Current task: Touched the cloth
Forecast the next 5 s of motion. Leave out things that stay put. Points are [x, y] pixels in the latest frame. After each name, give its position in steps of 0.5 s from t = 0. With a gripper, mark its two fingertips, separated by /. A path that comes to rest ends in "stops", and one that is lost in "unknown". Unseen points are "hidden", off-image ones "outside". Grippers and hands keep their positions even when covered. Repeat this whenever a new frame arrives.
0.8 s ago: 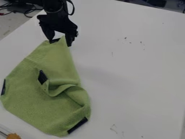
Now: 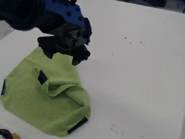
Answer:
green cloth: [49, 91] [49, 91] [49, 91] [49, 91] [49, 91] [50, 88] [50, 86] stops
black robot gripper: [50, 59]/[74, 65] [49, 41]/[69, 48] [49, 24]/[65, 30] [46, 29]/[60, 35] [40, 40]/[55, 45] [45, 39]/[56, 44] [50, 40]/[55, 43] [44, 51]/[52, 53] [39, 61]/[48, 63] [34, 72]/[45, 73] [35, 66]/[51, 69]

